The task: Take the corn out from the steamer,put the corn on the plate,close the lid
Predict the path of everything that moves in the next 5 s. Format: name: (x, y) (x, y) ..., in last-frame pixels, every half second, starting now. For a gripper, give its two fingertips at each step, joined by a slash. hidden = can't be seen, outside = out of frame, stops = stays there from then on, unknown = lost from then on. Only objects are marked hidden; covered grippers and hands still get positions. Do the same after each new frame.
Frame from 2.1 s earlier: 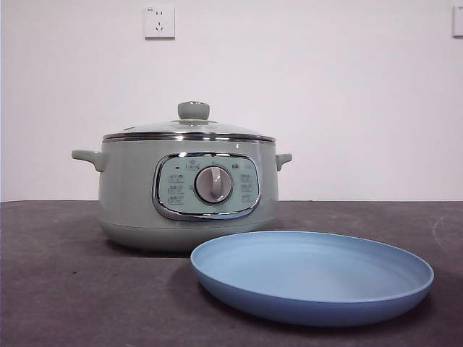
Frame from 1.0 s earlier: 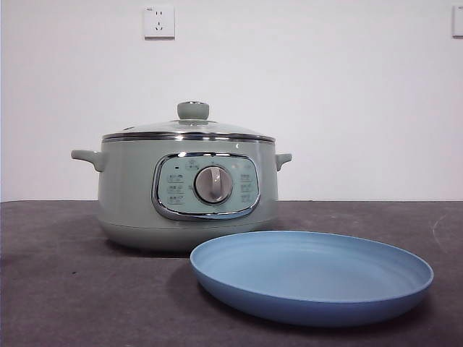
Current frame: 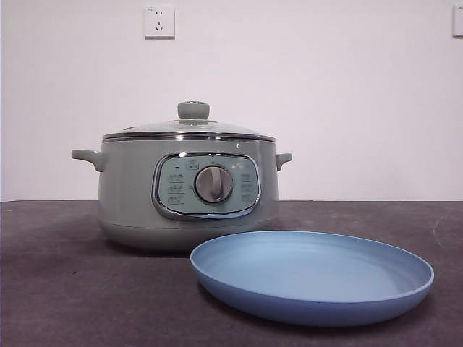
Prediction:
glass lid with grey knob: (189, 127) (189, 127) (189, 127) (189, 127) (189, 127) (189, 127) (189, 127) (187, 124) (169, 70) (150, 5) hidden
left gripper: outside outside outside outside outside (165, 84)/(205, 68) (177, 120)/(218, 117) (183, 114)/(212, 113) (181, 102)/(209, 102) outside outside

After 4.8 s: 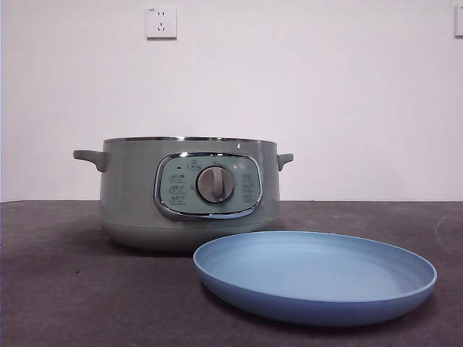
yellow corn cob: hidden hidden hidden hidden hidden hidden hidden (352, 135) (332, 201) (323, 258) (319, 260)
right gripper: outside outside (217, 43)/(272, 73) (159, 119)/(214, 134) (160, 186)/(202, 193) (169, 188)/(193, 192) outside (300, 136)/(343, 128) (287, 194)/(327, 189) (283, 249)/(321, 244) (266, 205)/(346, 227)

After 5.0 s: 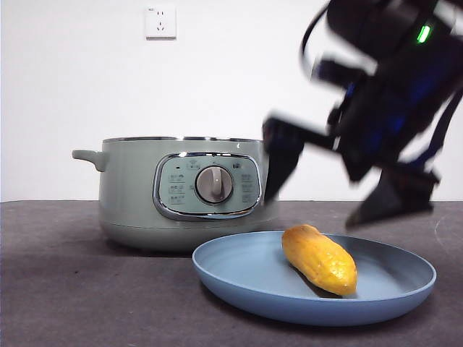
glass lid with grey knob: hidden (103, 1) (163, 50) (185, 105) (187, 120) (186, 125) stops
left gripper: outside outside (154, 33)/(188, 29) (177, 92)/(207, 88) (181, 108)/(210, 106) (181, 115)/(211, 113) (182, 118)/(211, 116) (179, 119)/(216, 117) (171, 82)/(215, 73) (153, 24)/(195, 3) outside
right gripper: (265, 202)/(347, 226) (347, 18)/(428, 72) outside outside outside outside outside outside outside outside outside

